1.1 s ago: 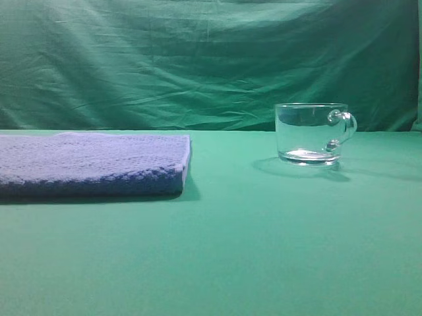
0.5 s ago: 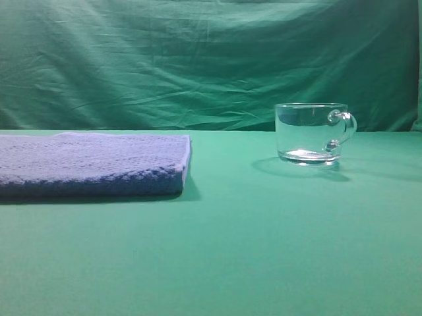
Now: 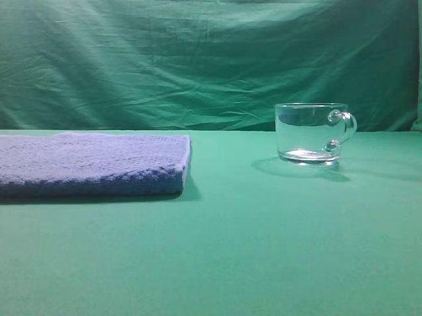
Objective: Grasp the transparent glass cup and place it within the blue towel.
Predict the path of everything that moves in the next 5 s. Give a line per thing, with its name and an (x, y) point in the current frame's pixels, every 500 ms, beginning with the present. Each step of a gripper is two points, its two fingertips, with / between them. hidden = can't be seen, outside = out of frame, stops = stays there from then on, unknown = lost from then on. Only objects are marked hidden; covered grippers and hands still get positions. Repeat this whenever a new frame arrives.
transparent glass cup: (314, 134) (314, 134) (314, 134) (314, 134) (314, 134) (312, 133) (303, 132) (260, 56) (109, 52) (79, 97) (61, 124)
black robot gripper: outside outside outside outside outside (337, 122)/(385, 113) (329, 127)/(343, 122) (283, 47)/(296, 43) (133, 47)/(145, 43) (92, 85)/(130, 80) (67, 108)/(121, 101)

